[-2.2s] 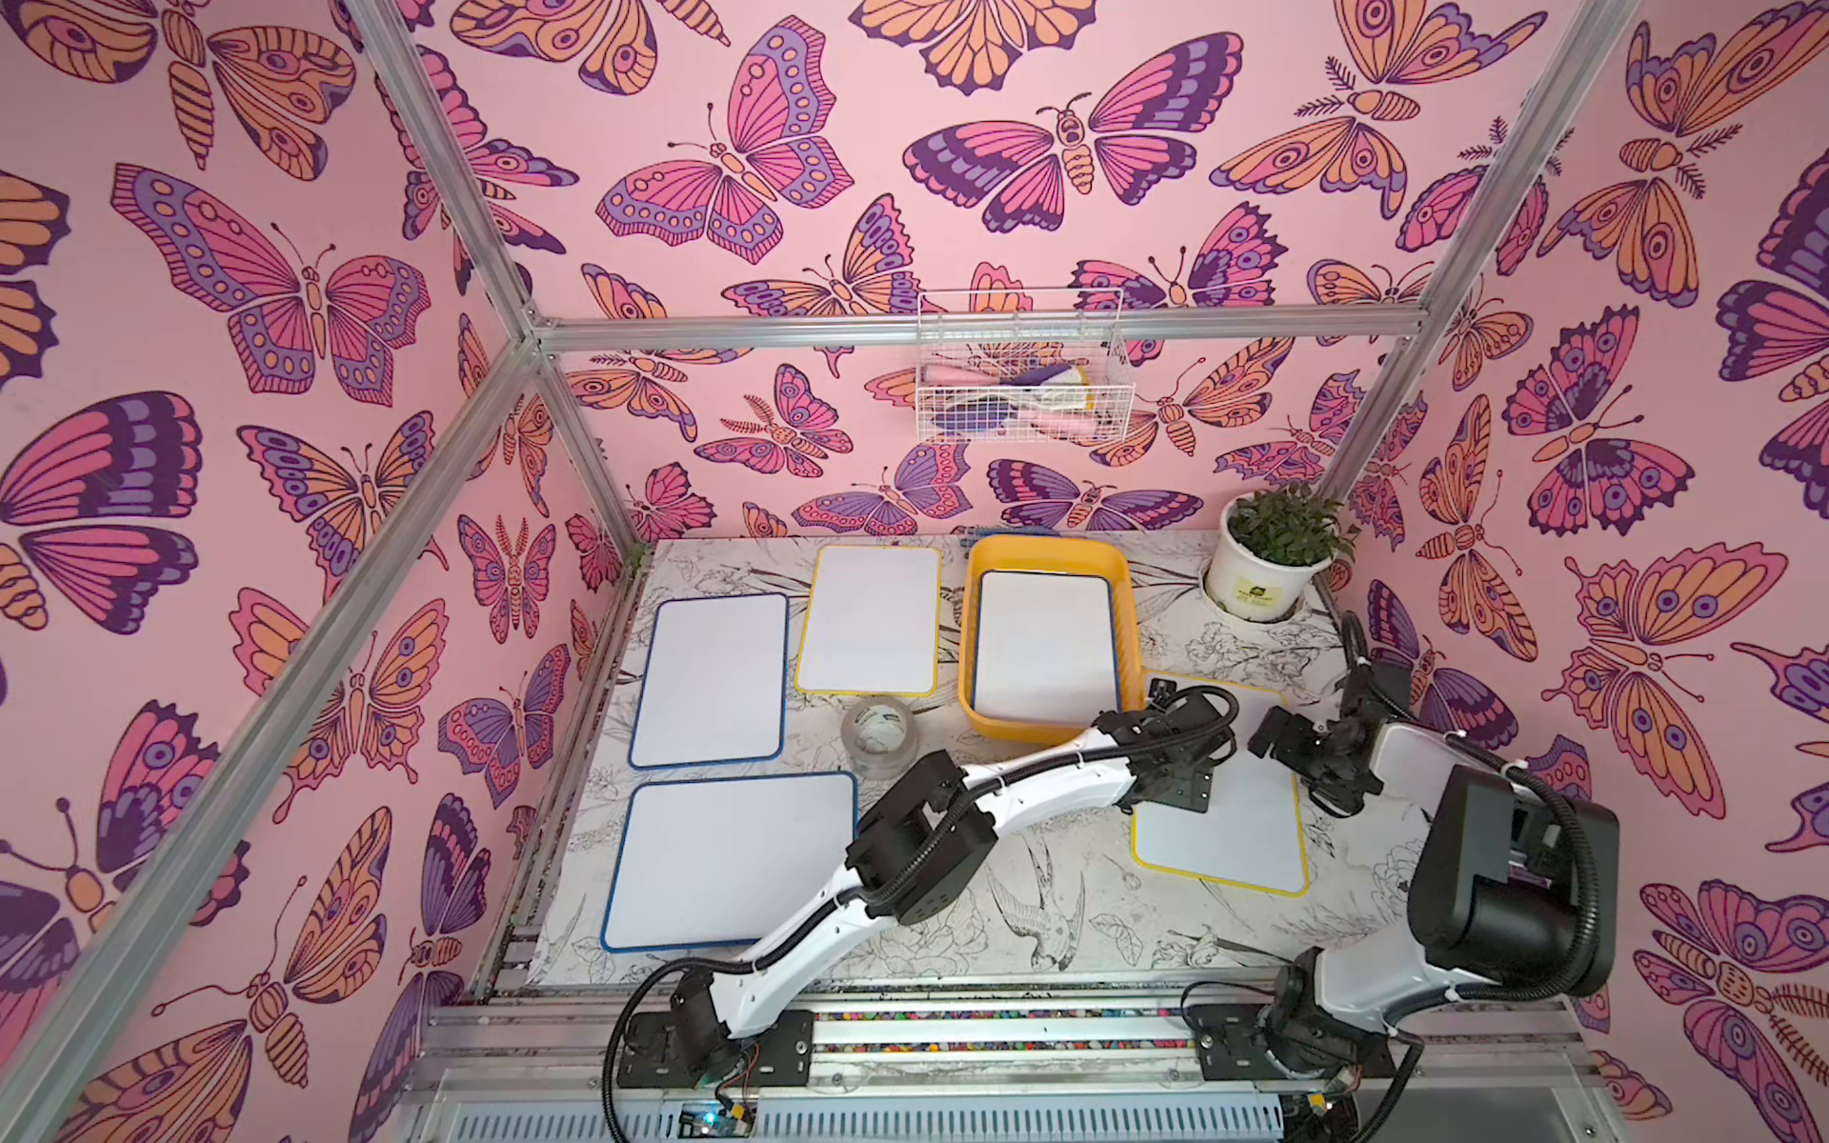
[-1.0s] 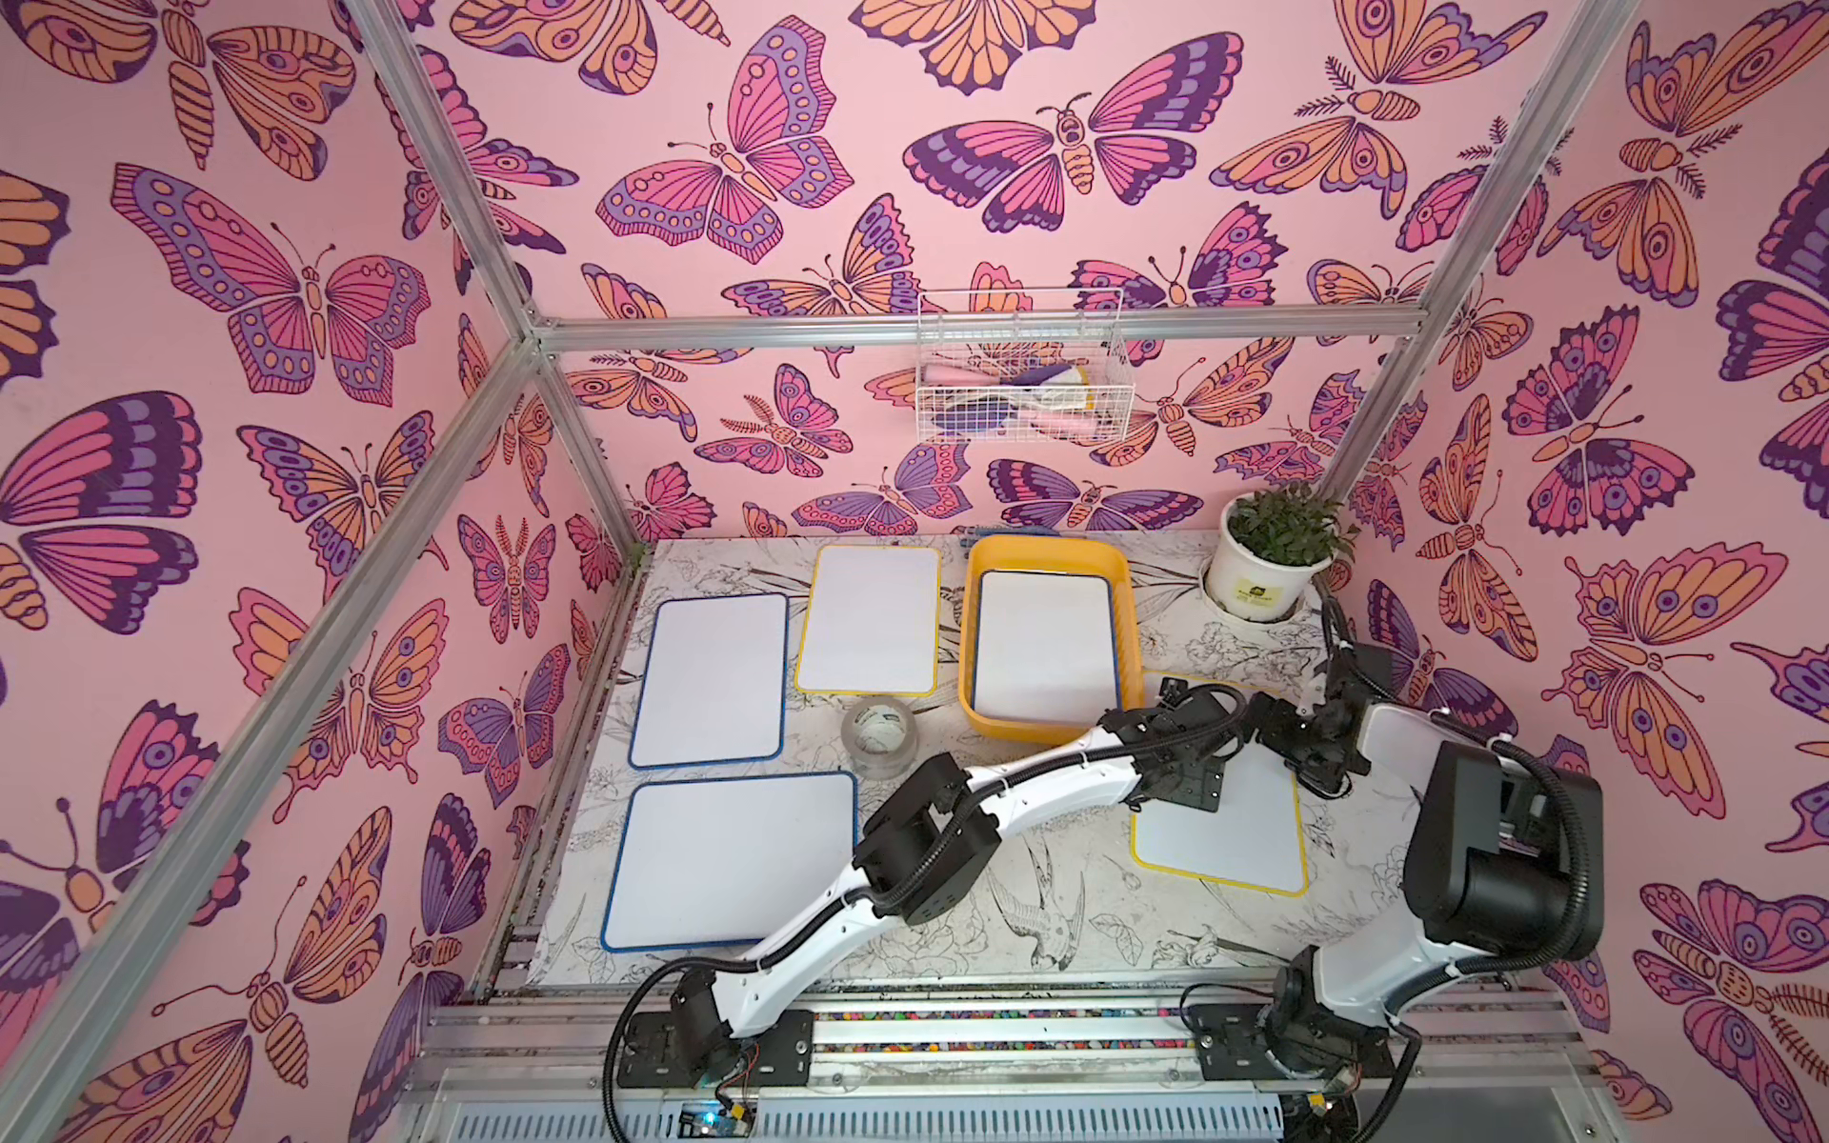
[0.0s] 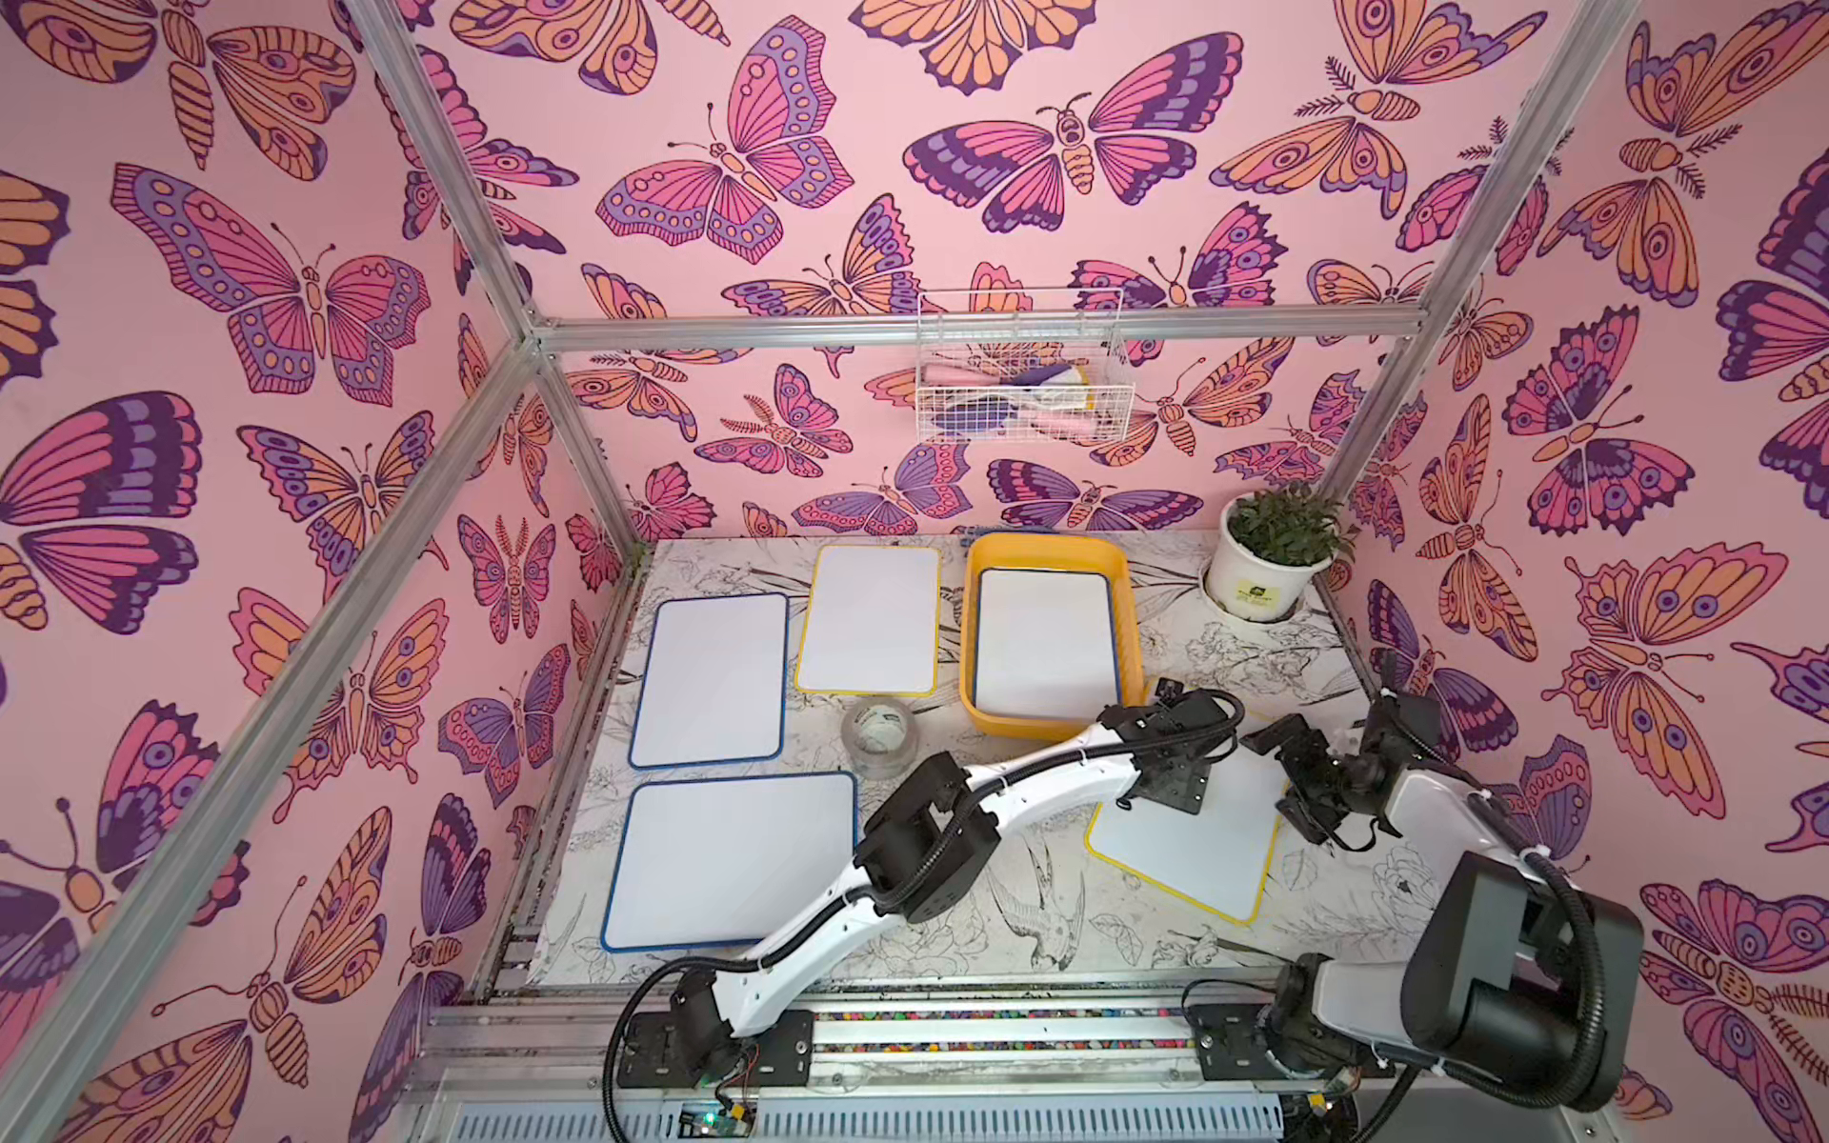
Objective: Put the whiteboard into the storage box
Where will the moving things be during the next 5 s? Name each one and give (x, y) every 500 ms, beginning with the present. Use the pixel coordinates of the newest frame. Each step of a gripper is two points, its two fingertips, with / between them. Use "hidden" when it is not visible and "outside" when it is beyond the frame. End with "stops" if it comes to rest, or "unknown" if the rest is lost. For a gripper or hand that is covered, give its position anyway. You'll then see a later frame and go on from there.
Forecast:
yellow-framed whiteboard: (1197, 792) (1207, 794) (1216, 797) (1226, 800) (1226, 803) (1217, 797) (1192, 797) (1197, 792) (1200, 789) (1237, 816) (1258, 825)
robot's left gripper: (1120, 766)/(1190, 790) (1144, 776)/(1215, 800) (1144, 775)/(1215, 798) (1144, 774)/(1214, 795) (1148, 775)/(1219, 794) (1141, 773)/(1211, 792) (1121, 762)/(1189, 782) (1122, 763)/(1190, 780) (1124, 766)/(1193, 773) (1148, 782)/(1217, 786) (1175, 806)/(1244, 808)
robot's right gripper: (1241, 740)/(1275, 802) (1251, 745)/(1276, 814) (1309, 761)/(1355, 829) (1286, 789)/(1339, 851) (1262, 766)/(1312, 822) (1252, 748)/(1298, 802) (1242, 757)/(1273, 820) (1269, 735)/(1283, 800) (1279, 726)/(1286, 790) (1262, 753)/(1260, 821) (1278, 761)/(1294, 833)

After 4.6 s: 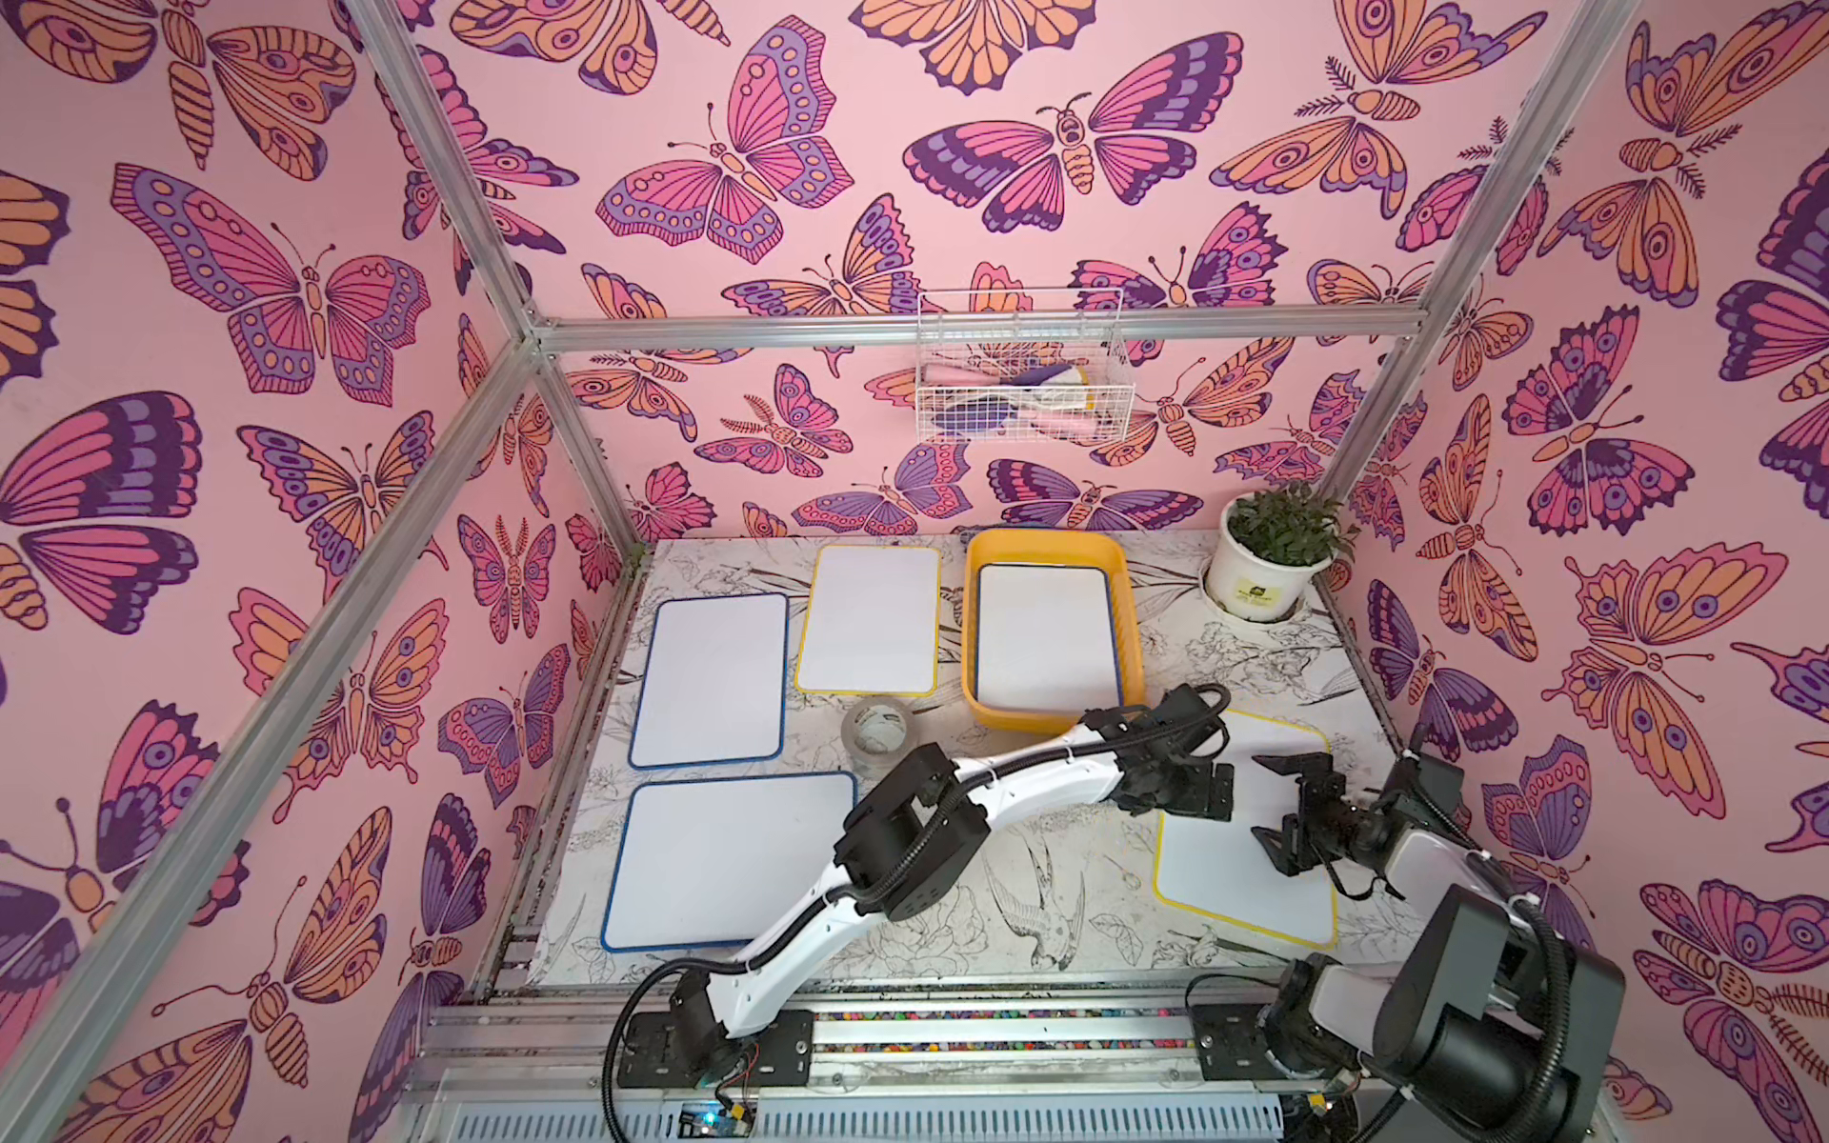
yellow-framed whiteboard: (1246, 823) (1260, 826) (1260, 826) (1260, 826) (1235, 822) (1203, 812) stops
robot's left gripper: (1165, 800)/(1235, 806) (1175, 804)/(1244, 806) (1170, 796)/(1237, 795) (1168, 784)/(1235, 782) (1158, 770)/(1225, 768) (1144, 750)/(1210, 748) (1148, 754)/(1214, 756) stops
robot's right gripper: (1256, 760)/(1253, 829) (1294, 756)/(1318, 828) (1315, 782)/(1361, 852) (1304, 778)/(1348, 844) (1284, 768)/(1316, 835) (1260, 776)/(1287, 844) (1249, 795)/(1289, 862) (1246, 825)/(1294, 891) (1257, 854)/(1303, 926) (1252, 828)/(1292, 892) (1245, 817)/(1288, 884)

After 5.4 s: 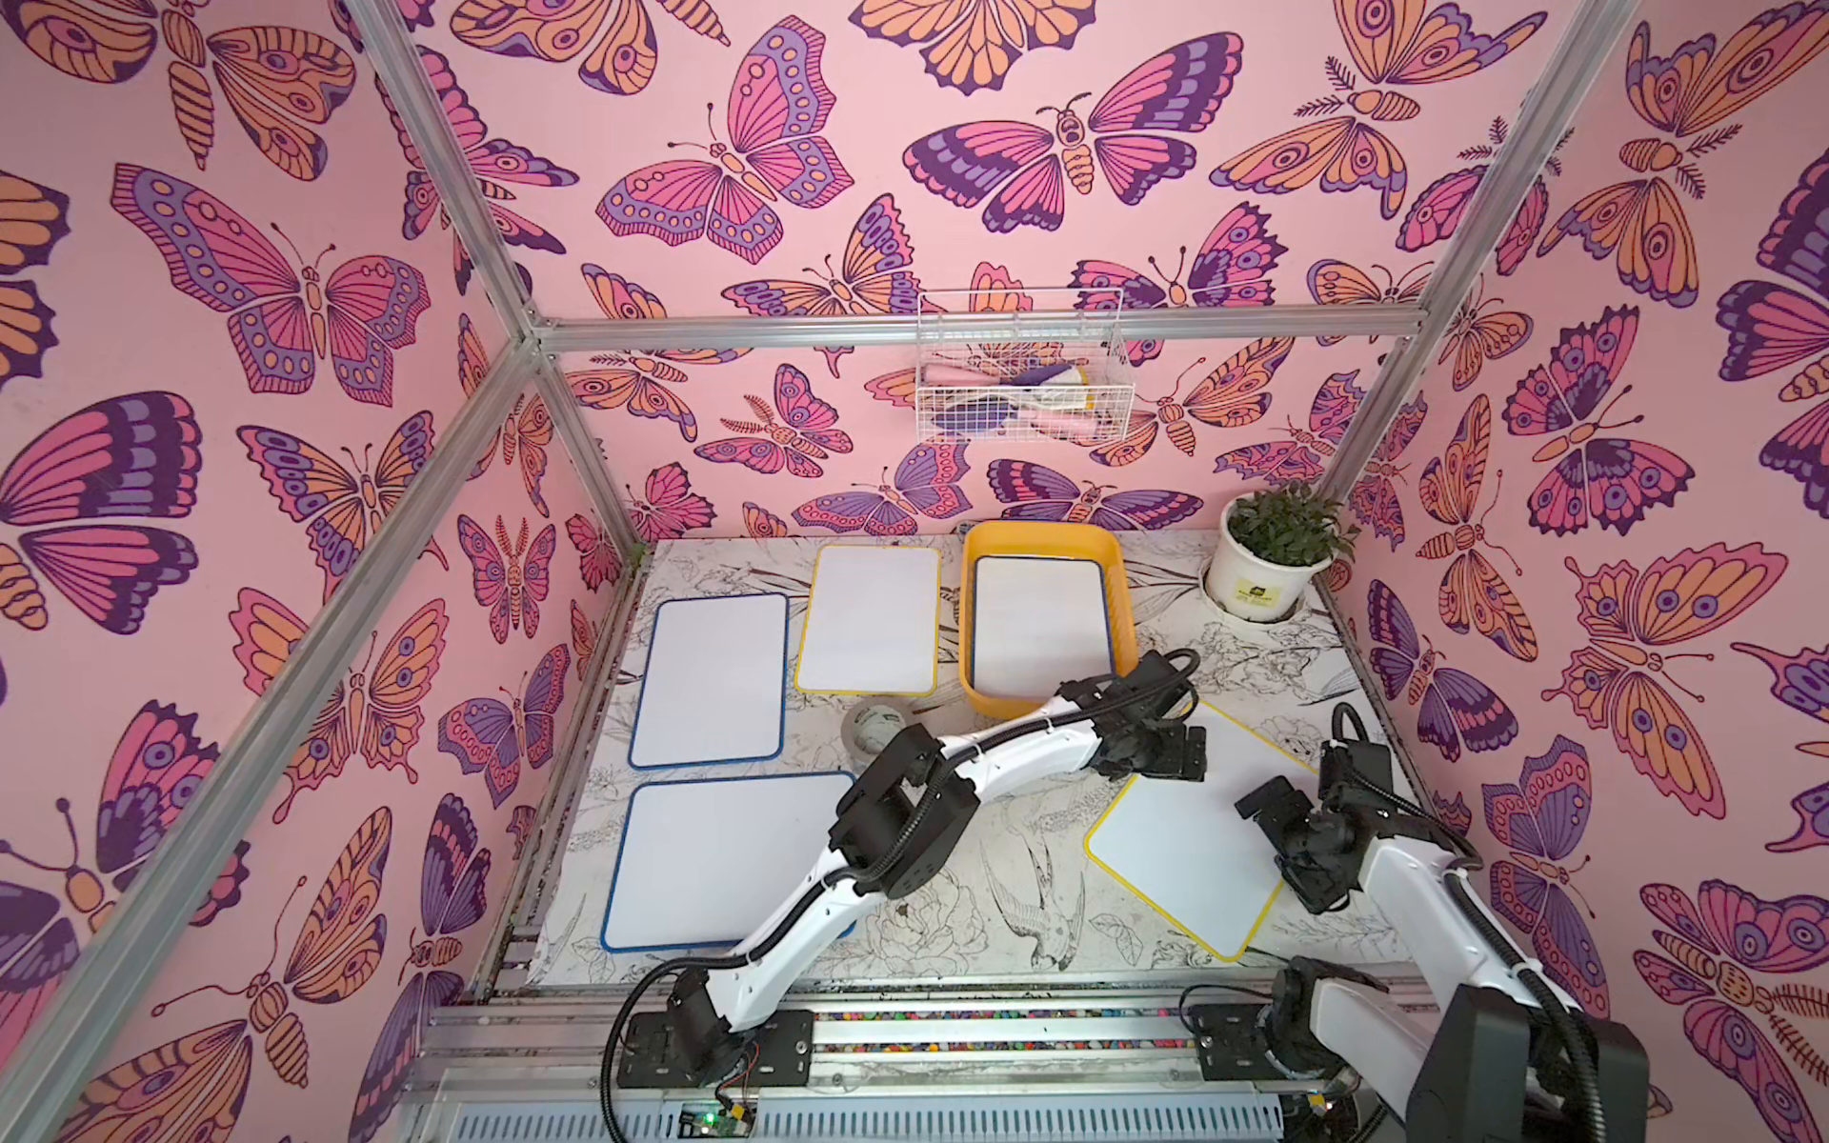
robot's left gripper: (1144, 766)/(1209, 769) (1144, 766)/(1209, 768) (1146, 767)/(1211, 768) (1145, 759)/(1209, 759) (1131, 740)/(1194, 740) (1129, 737)/(1192, 738) (1128, 734)/(1190, 735) (1144, 750)/(1207, 752) stops
robot's right gripper: (1241, 813)/(1288, 881) (1239, 814)/(1287, 881) (1239, 813)/(1287, 880) (1232, 805)/(1275, 872) (1214, 795)/(1234, 868) (1231, 795)/(1230, 867) (1258, 778)/(1246, 845) (1264, 752)/(1244, 812) (1247, 774)/(1241, 819) (1244, 795)/(1245, 815) (1248, 804)/(1249, 814)

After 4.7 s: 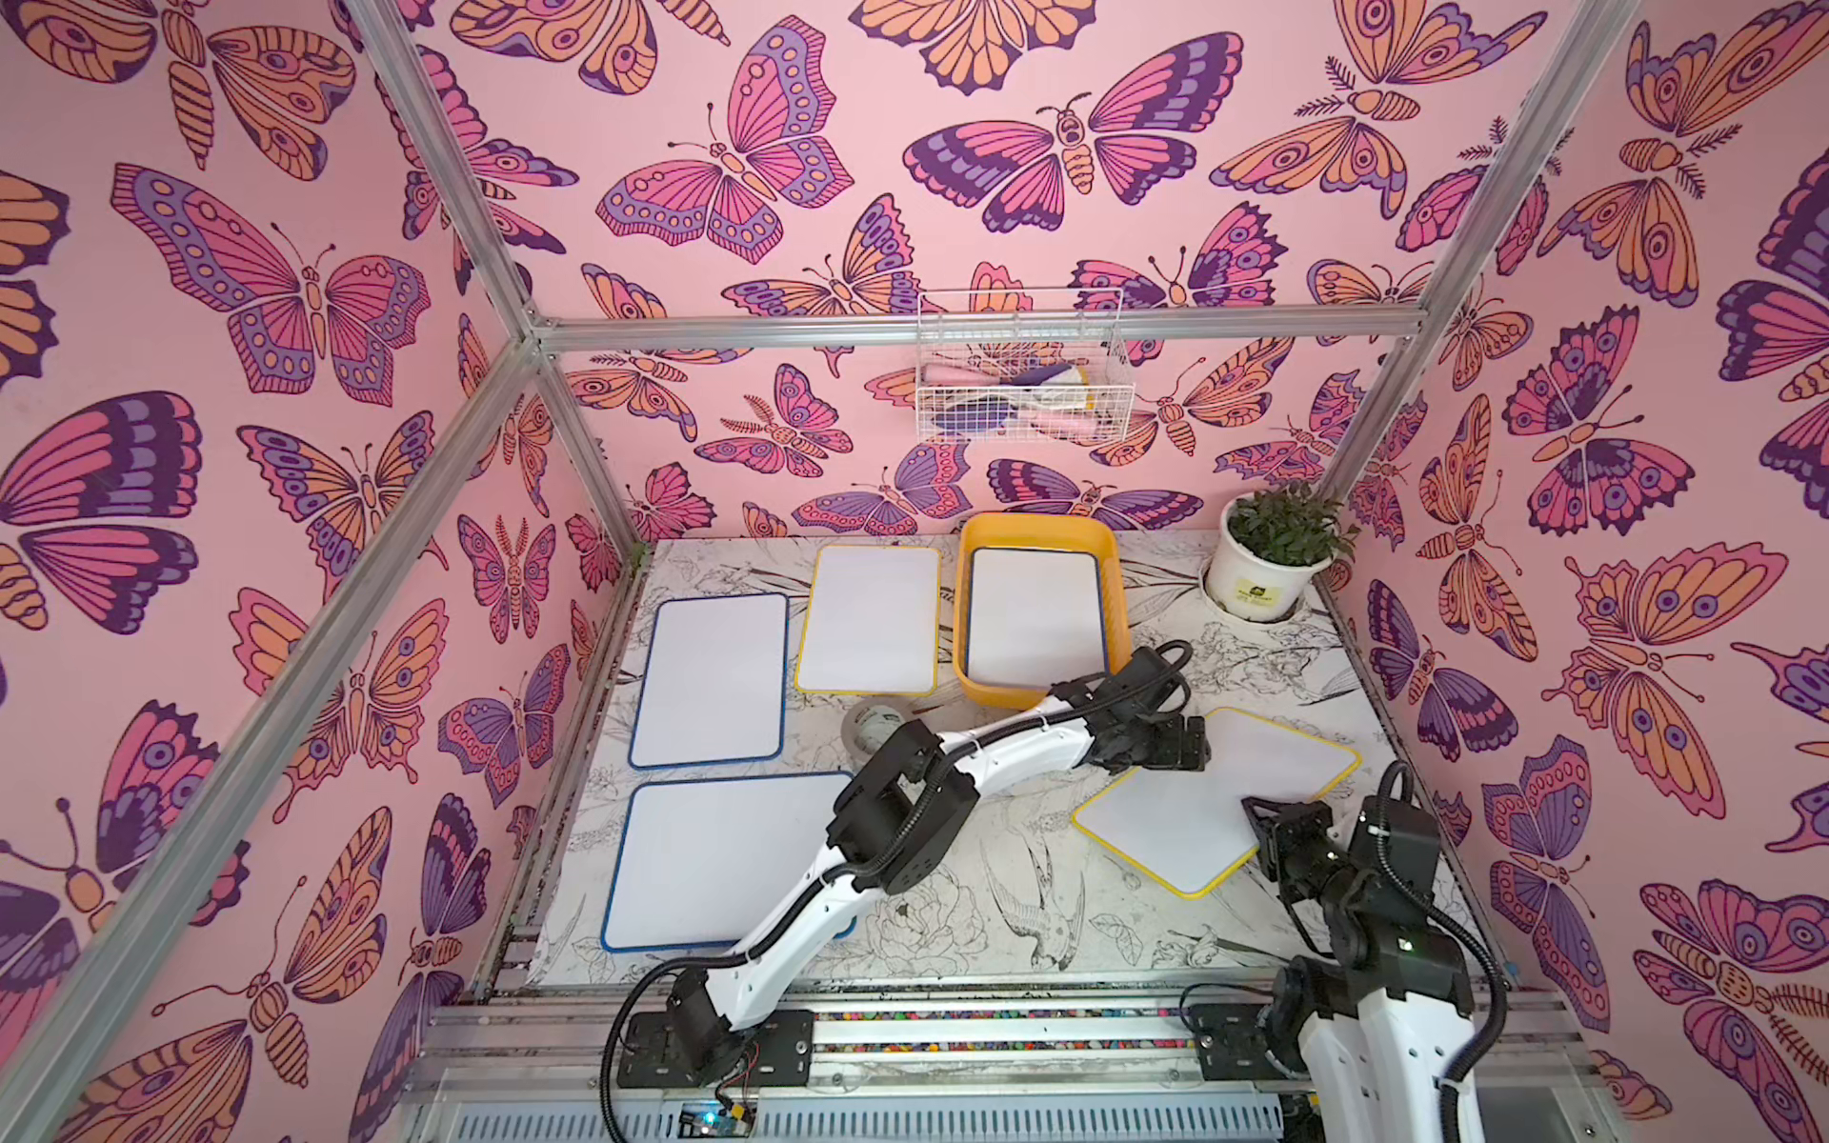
yellow-framed whiteboard: (1215, 794) (1222, 797) (1251, 788) (1272, 737) (1257, 734) (1249, 737) (1248, 716) (1247, 684) (1182, 676) (1084, 685) (1039, 689)
yellow storage box: (1040, 612) (1040, 612) (1040, 612) (1040, 612) (1040, 612) (1040, 614) (1038, 649) (1029, 692) (1026, 709) stops
dark-framed whiteboard: (1034, 623) (1034, 623) (1034, 623) (1034, 623) (1034, 623) (1034, 626) (1032, 660) (1024, 703) (1021, 721) stops
robot's left gripper: (1150, 759)/(1213, 759) (1151, 763)/(1214, 763) (1137, 778)/(1203, 781) (1117, 711)/(1187, 734) (1030, 665)/(1090, 678) (1046, 690)/(1105, 698) (1059, 738)/(1118, 745) (1032, 814)/(1096, 829) (965, 738)/(1034, 754) (904, 725)/(975, 741) (887, 726)/(957, 735)
robot's right gripper: (1245, 799)/(1247, 816) (1253, 805)/(1254, 810) (1277, 800)/(1279, 805) (1308, 732)/(1311, 735) (1293, 729)/(1296, 733) (1286, 732)/(1289, 736) (1294, 706)/(1298, 709) (1294, 674)/(1298, 677) (1234, 666)/(1237, 668) (1117, 672)/(1121, 673) (1063, 671)/(1065, 672)

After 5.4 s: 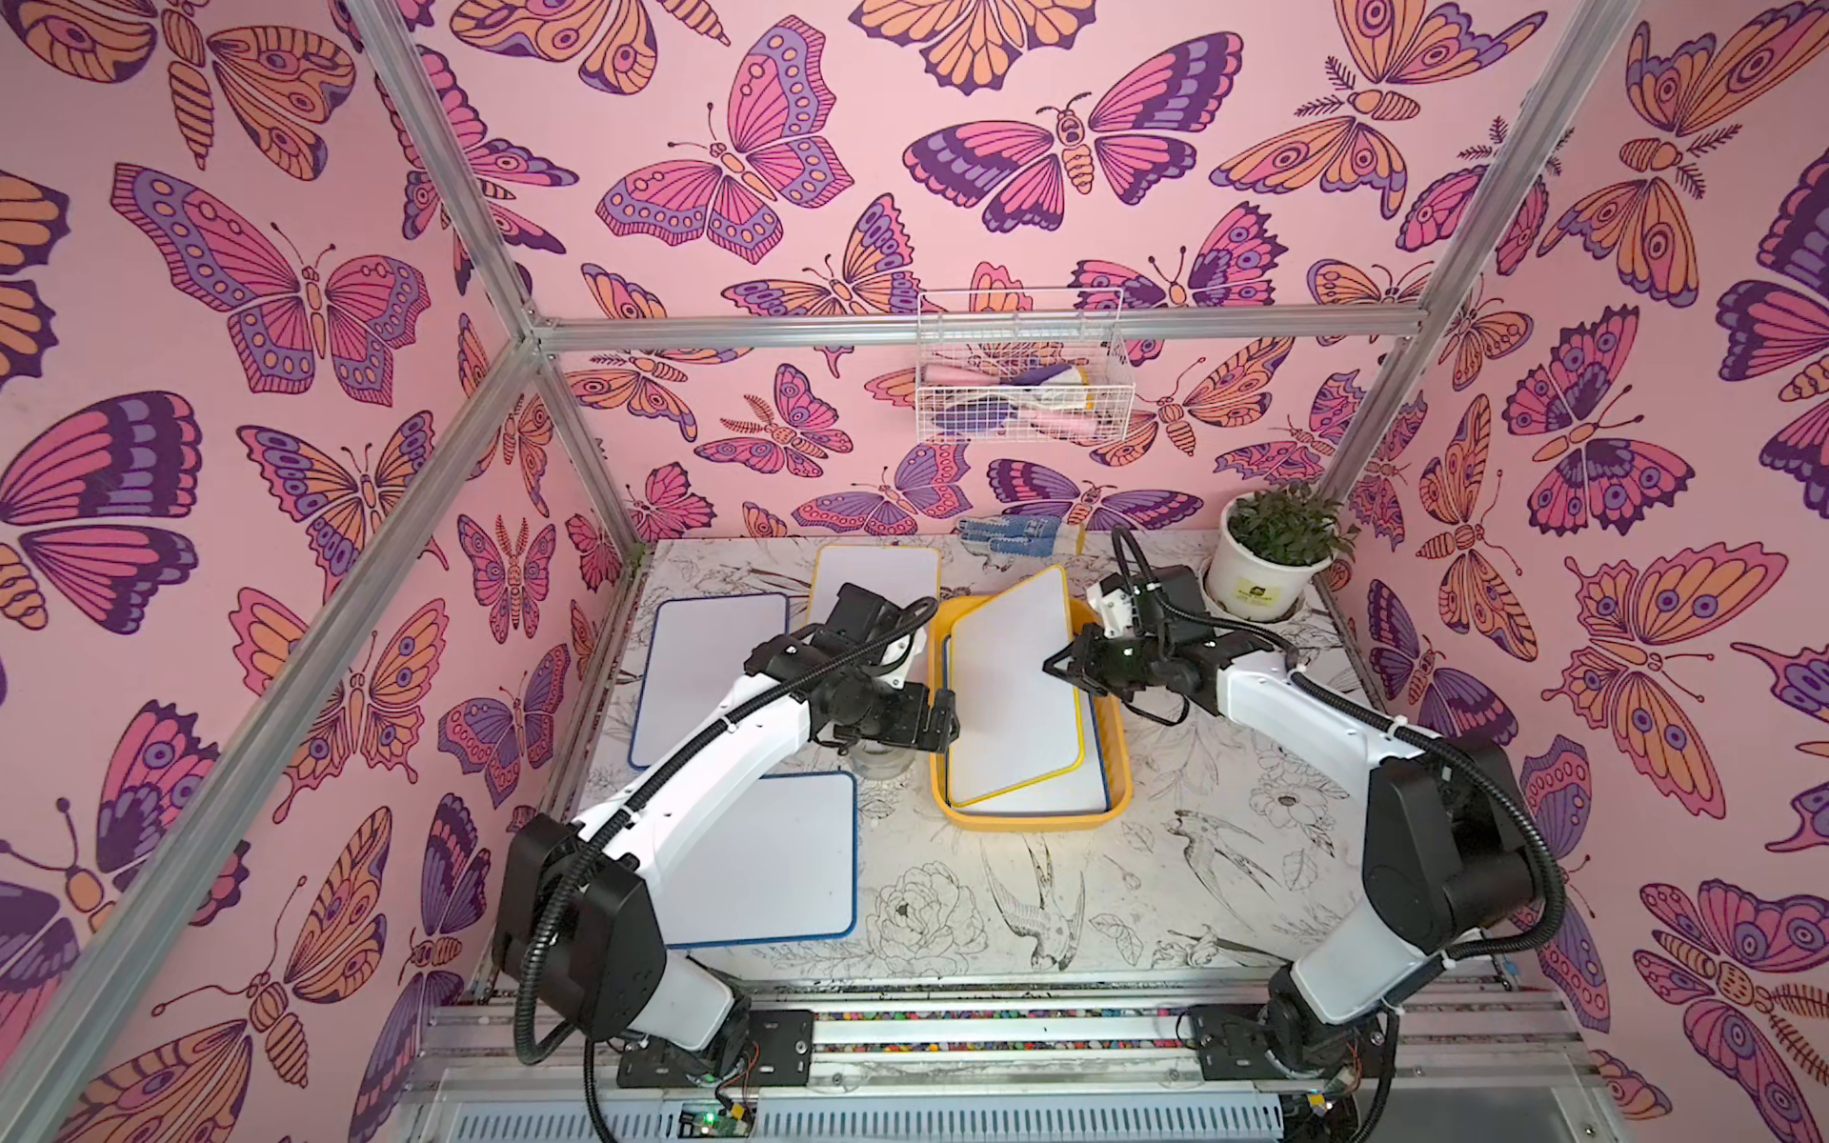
yellow-framed whiteboard: (1015, 689) (1020, 697) (1026, 709) (1025, 714) (1023, 720) (1023, 720) (1163, 740) (1177, 743) (1183, 743) (1220, 742) (1235, 740)
yellow storage box: (1029, 709) (1029, 709) (1029, 709) (1029, 709) (1029, 709) (1029, 709) (1172, 729) (1186, 732) (1192, 732) (1229, 731) (1246, 729)
robot's left gripper: (888, 723)/(957, 731) (888, 724)/(957, 732) (887, 724)/(956, 732) (887, 736)/(957, 739) (912, 712)/(981, 708) (940, 697)/(1005, 692) (1077, 709)/(1141, 707) (960, 653)/(1020, 636) (895, 693)/(959, 676) (844, 732)/(910, 713) (878, 734)/(942, 717)
robot's right gripper: (1044, 666)/(1047, 668) (1040, 669)/(1056, 679) (1041, 676)/(1086, 698) (1075, 662)/(1134, 679) (1128, 701)/(1193, 720) (1161, 712)/(1227, 734) (1185, 733)/(1254, 762) (1112, 731)/(1181, 745) (1079, 735)/(1148, 740) (1138, 733)/(1209, 747) (1128, 716)/(1194, 734)

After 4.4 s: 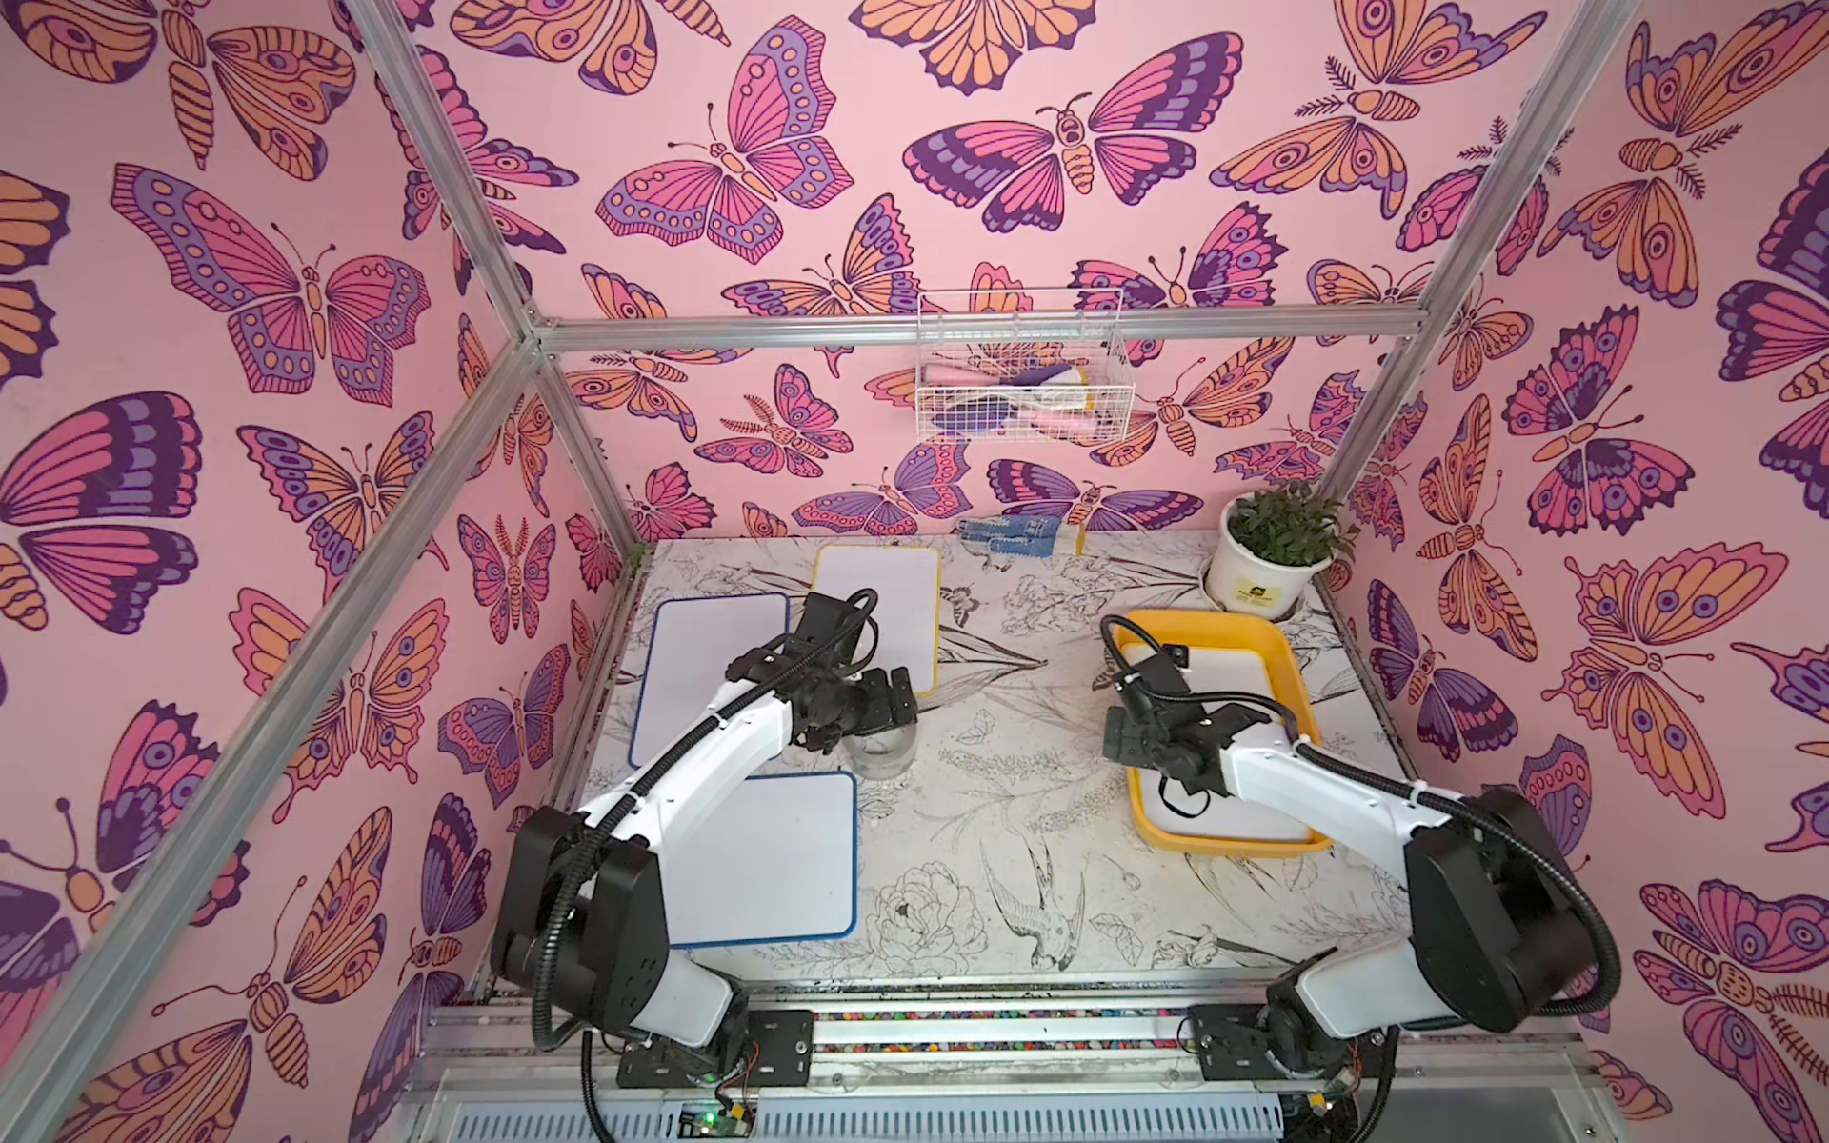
clear tape roll: (880, 743) (880, 743) (912, 732) (1003, 708) (1025, 699) (1028, 679) (1032, 647) stops
robot's left gripper: (849, 725)/(915, 707) (867, 740)/(931, 722) (923, 730)/(983, 714) (1028, 685)/(1086, 671) (893, 704)/(952, 681) (840, 726)/(900, 697) (847, 740)/(906, 712) (829, 781)/(889, 753) (852, 823)/(914, 800) (949, 800)/(1011, 788) (868, 808)/(929, 786)
robot's right gripper: (1121, 732)/(1192, 743) (1127, 720)/(1194, 738) (1160, 703)/(1227, 724) (1175, 720)/(1246, 740) (1028, 769)/(1095, 765) (961, 744)/(1021, 748) (1001, 664)/(1057, 674) (969, 743)/(1028, 739) (1024, 705)/(1087, 710) (1115, 698)/(1184, 712) (1064, 726)/(1130, 732)

